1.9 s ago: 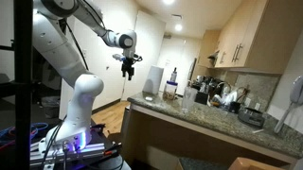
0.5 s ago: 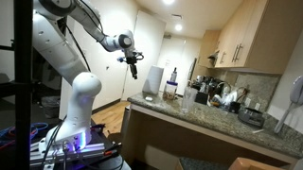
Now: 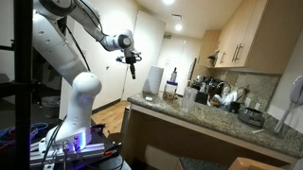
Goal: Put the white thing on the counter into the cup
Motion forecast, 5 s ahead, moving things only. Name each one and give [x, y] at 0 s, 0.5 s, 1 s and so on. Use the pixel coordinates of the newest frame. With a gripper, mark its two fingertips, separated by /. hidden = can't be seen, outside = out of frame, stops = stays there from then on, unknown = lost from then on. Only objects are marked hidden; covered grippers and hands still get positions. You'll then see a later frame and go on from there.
gripper: [135, 79]/[134, 76] [134, 77]/[138, 73] [132, 78]/[138, 74] [138, 67]/[145, 63] [150, 62]/[158, 58] [152, 73]/[162, 72] [147, 86]/[158, 86] [147, 90]/[157, 91] [146, 96]/[156, 97] stops

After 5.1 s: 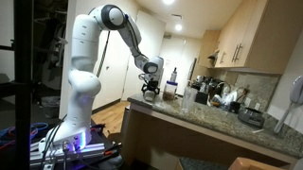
small white case: [149, 99] [149, 99] [149, 99] [149, 99] [149, 99] [149, 99] [149, 99] [151, 97] [154, 94] [156, 73] [167, 71]
gripper: [144, 96]/[154, 97] [143, 96]/[153, 98] [143, 96]/[152, 98] [143, 96]/[152, 98] [146, 99]/[155, 101] [146, 99]/[156, 101] [145, 99]/[154, 101] [148, 100]/[155, 101] [151, 94]/[158, 95] [152, 74]/[159, 75] [165, 72]/[172, 73]

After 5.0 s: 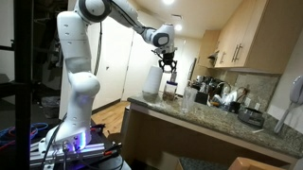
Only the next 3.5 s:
small white case: [167, 71] [181, 72] [188, 75] [193, 83] [192, 84] [190, 86] [189, 91] [186, 106]
gripper: [165, 72]/[172, 73] [178, 73]/[185, 73] [187, 75]/[193, 77] [191, 84]/[198, 86] [190, 85]/[196, 87] [189, 86]/[195, 88] [187, 87]/[193, 88] [187, 86]/[196, 88]

